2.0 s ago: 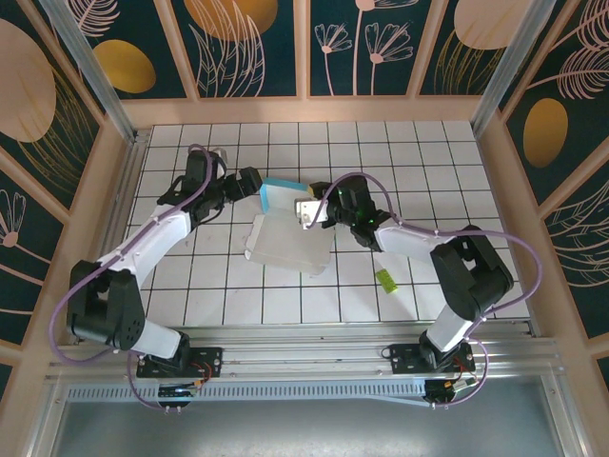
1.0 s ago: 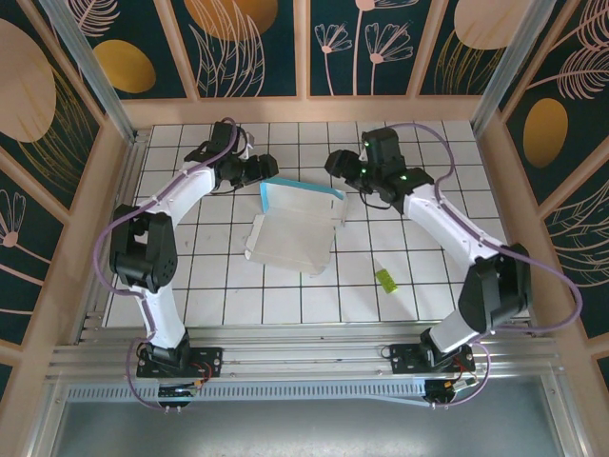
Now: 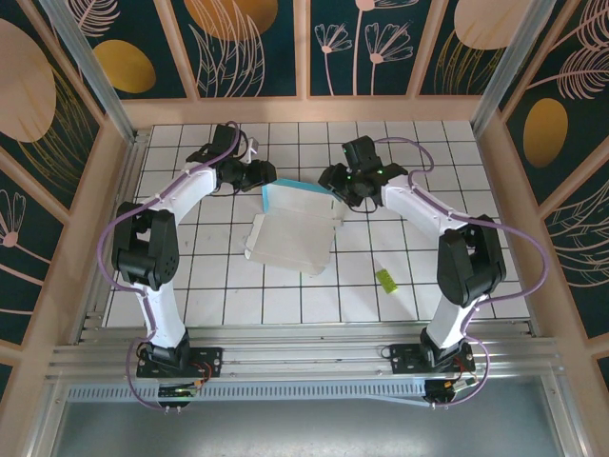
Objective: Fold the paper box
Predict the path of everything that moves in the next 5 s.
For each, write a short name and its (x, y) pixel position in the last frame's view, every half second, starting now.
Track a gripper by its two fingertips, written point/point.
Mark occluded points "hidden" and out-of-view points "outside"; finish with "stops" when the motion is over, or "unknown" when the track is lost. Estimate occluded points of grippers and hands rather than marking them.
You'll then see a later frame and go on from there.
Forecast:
robot's right gripper: (324, 184)/(338, 194) (322, 187)/(331, 193) (324, 186)/(334, 192) (327, 187)/(339, 195) (337, 219)/(352, 229) (322, 219)/(337, 227) (329, 207)/(346, 216) (328, 212)/(346, 222) (325, 212)/(338, 218) (317, 214)/(329, 218) (329, 212)/(352, 214)

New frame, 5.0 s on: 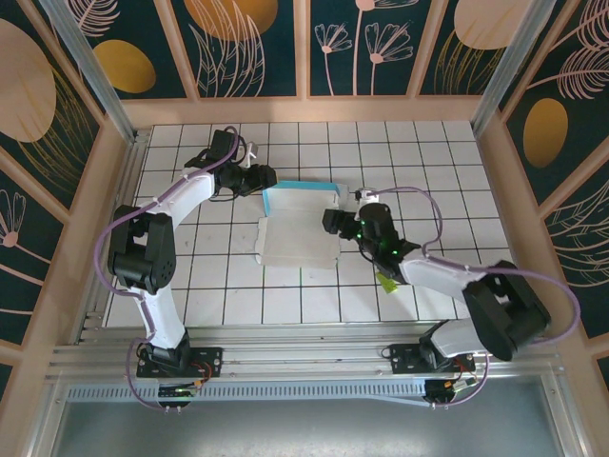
robot's right gripper: (329, 212)/(353, 214) (339, 205)/(358, 201) (342, 202)/(347, 200) (338, 198)/(340, 198) (332, 198)/(335, 198) (325, 203)/(334, 203) (322, 207)/(340, 208) (352, 189)/(371, 183) (350, 192)/(362, 180) (342, 195)/(350, 183) (337, 199)/(344, 188)

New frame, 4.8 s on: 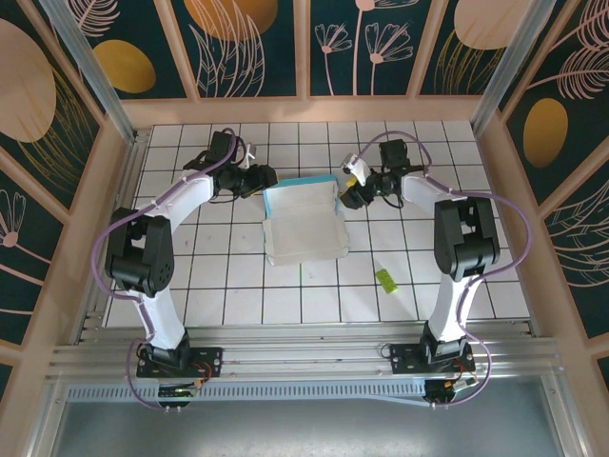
blue and white paper box: (304, 220) (305, 218) (306, 215) (308, 213) (309, 211) (309, 210) (309, 210) (309, 210) (309, 210) (309, 210) (314, 209)
robot's right gripper: (339, 198)/(347, 186) (334, 197)/(341, 186) (330, 189)/(336, 182) (327, 185)/(332, 181) (325, 189)/(337, 180) (352, 180)/(366, 158) (347, 175)/(352, 155) (341, 179)/(342, 164) (331, 182)/(333, 168) (326, 183)/(328, 171) (321, 176)/(324, 169)

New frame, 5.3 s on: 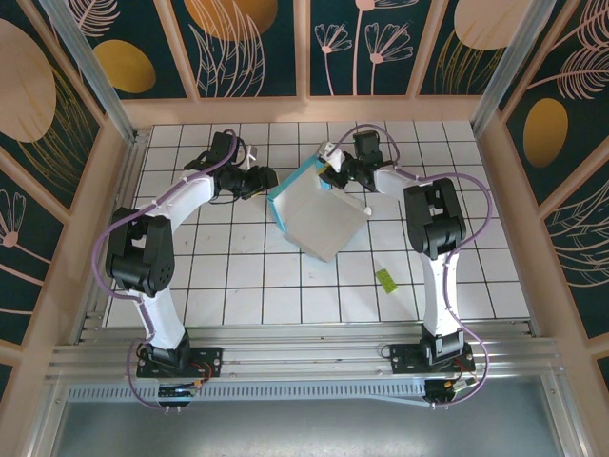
blue and white paper box: (317, 208) (322, 205) (321, 205) (322, 205) (323, 204) (323, 205) (323, 202) (322, 199) (320, 198) (328, 199) (353, 204)
robot's left gripper: (263, 189)/(276, 183) (264, 190)/(276, 185) (281, 194)/(292, 189) (287, 197)/(295, 192) (286, 197)/(295, 193) (287, 197)/(296, 193) (287, 197)/(296, 193) (286, 198)/(296, 194) (286, 198)/(295, 193) (265, 166)/(287, 160) (222, 163)/(252, 159)
robot's right gripper: (319, 173)/(321, 170) (318, 171)/(318, 171) (314, 172)/(315, 171) (313, 171)/(314, 170) (310, 172)/(313, 169) (322, 185)/(330, 178) (313, 167)/(318, 161) (310, 171)/(314, 167) (306, 168)/(307, 168) (316, 168)/(316, 168) (332, 169)/(332, 168)

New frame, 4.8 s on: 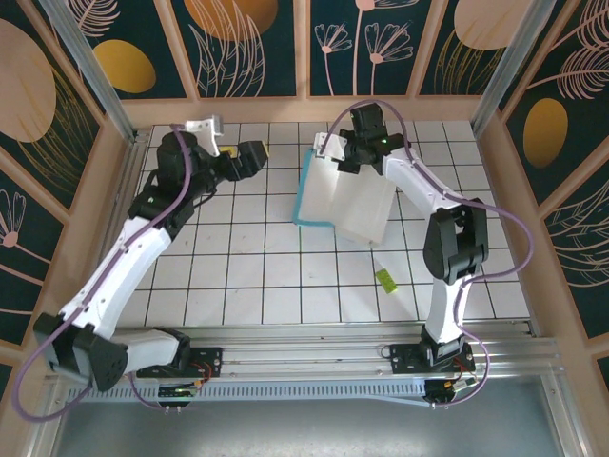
blue and white paper box: (344, 195) (341, 221) (333, 232) (333, 232) (333, 232) (331, 228) (333, 229) (337, 228) stops
robot's left gripper: (234, 149)/(263, 145) (217, 177)/(248, 175) (228, 184)/(258, 193) (256, 216)/(278, 222) (275, 228)/(288, 230) (286, 229)/(295, 230) (289, 231)/(297, 232) (290, 230)/(297, 230) (294, 228)/(301, 228) (279, 203)/(289, 204) (286, 223)/(293, 223)
robot's right gripper: (333, 155)/(333, 154) (308, 209)/(305, 205) (301, 218)/(302, 204) (337, 247)/(351, 252) (337, 261)/(350, 271) (335, 256)/(347, 266) (340, 258)/(353, 268) (353, 260)/(365, 270) stops

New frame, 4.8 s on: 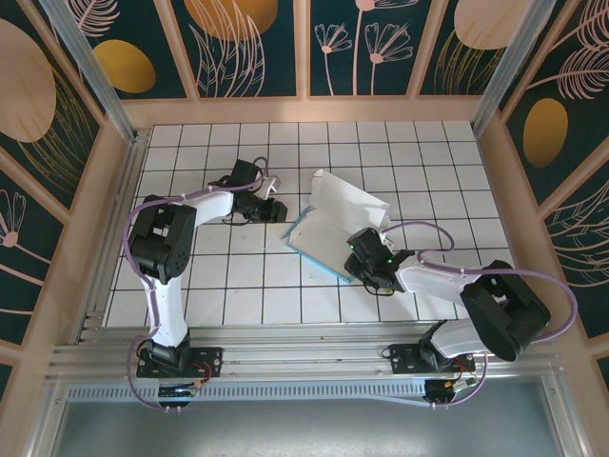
robot's left gripper: (278, 217)/(286, 217) (291, 226)/(296, 225) (284, 220)/(293, 220) (289, 225)/(296, 223) (292, 228)/(298, 225) (294, 229)/(299, 226) (295, 230)/(301, 225) (296, 233)/(301, 230) (298, 232)/(303, 231) stops

